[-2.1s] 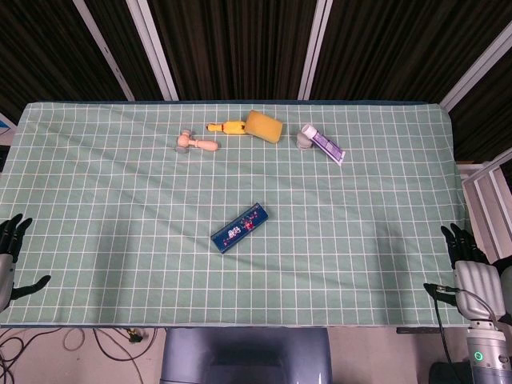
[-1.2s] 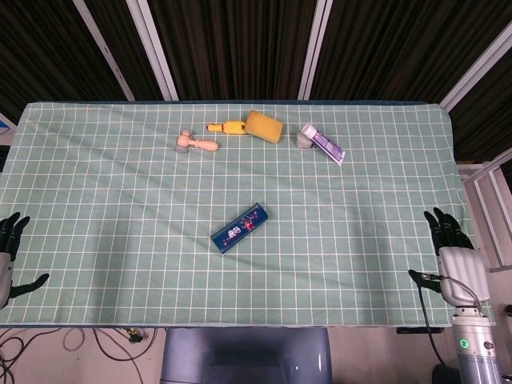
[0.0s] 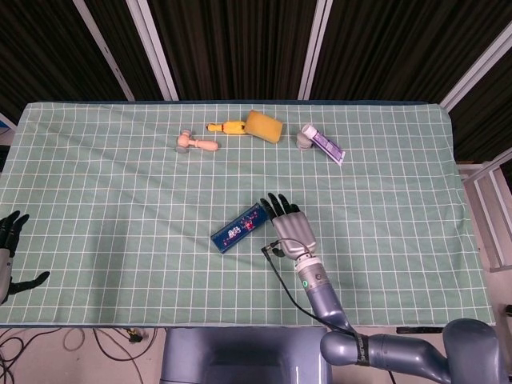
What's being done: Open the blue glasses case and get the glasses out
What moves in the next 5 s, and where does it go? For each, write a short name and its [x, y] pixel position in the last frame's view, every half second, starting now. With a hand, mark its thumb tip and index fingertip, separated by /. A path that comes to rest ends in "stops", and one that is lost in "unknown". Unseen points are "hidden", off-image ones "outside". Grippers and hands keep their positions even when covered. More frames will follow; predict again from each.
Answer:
right robot hand: [272, 250]/[262, 200] [254, 254]/[241, 205] [236, 245]/[224, 197] [227, 238]/[215, 190] [222, 235]/[210, 187] [226, 244]/[219, 203] [226, 239]/[220, 205] [228, 238]/[222, 206] [229, 237]/[222, 207] [230, 236]/[223, 208] [232, 228]/[226, 202]

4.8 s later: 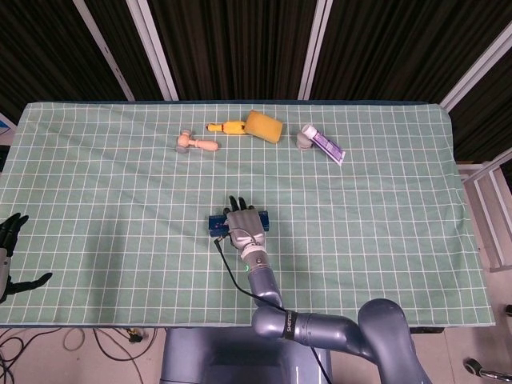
blue glasses case: [238, 223] [238, 220] [238, 211] [238, 211] [236, 212] [231, 219] [228, 234] [236, 240] [252, 246] [271, 246] [276, 246]
wire-frame glasses: hidden [237, 224] [237, 224] [237, 224] [236, 225] [232, 232] [235, 240] [246, 237] [259, 235] [270, 234] [273, 234]
right robot hand: [231, 234]/[225, 209] [233, 218]/[229, 191] [231, 214]/[222, 180] [242, 238]/[234, 203] [231, 251]/[222, 224] [224, 260]/[215, 235] [232, 272]/[225, 252] [255, 271]/[250, 250] [281, 264]/[274, 244] [300, 252]/[294, 233] [292, 245]/[287, 221]

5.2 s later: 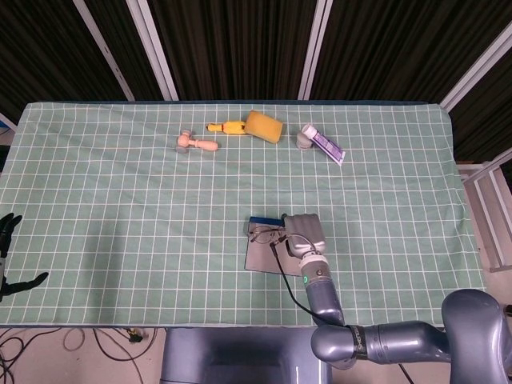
blue glasses case: [276, 246] [276, 246] [276, 246] [276, 246] [276, 246] [275, 247] [273, 244] [268, 232] [266, 230] [267, 221] [272, 203]
wire-frame glasses: [274, 234] [274, 234] [274, 234] [274, 234] [274, 235] [273, 236] [270, 232] [265, 223] [267, 237] [273, 262] [273, 262]
right robot hand: [288, 242]/[283, 217] [290, 234]/[287, 213] [285, 233]/[284, 214] [286, 232]/[285, 216] [287, 232]/[287, 220] [287, 232]/[287, 221] [283, 228]/[282, 216] [277, 218]/[276, 203] [277, 218]/[275, 202] [278, 209]/[278, 189] [283, 192]/[286, 159]

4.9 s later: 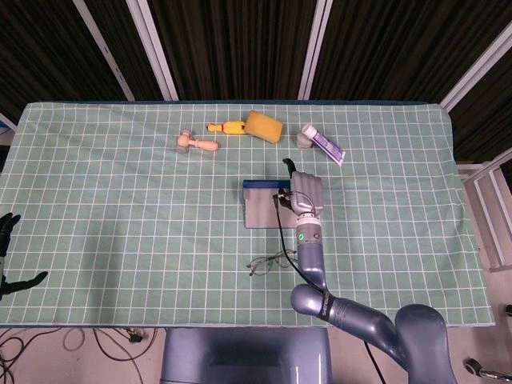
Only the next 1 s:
right robot hand: [282, 190]/[285, 160] [289, 205]/[295, 155] [373, 256]/[379, 200]

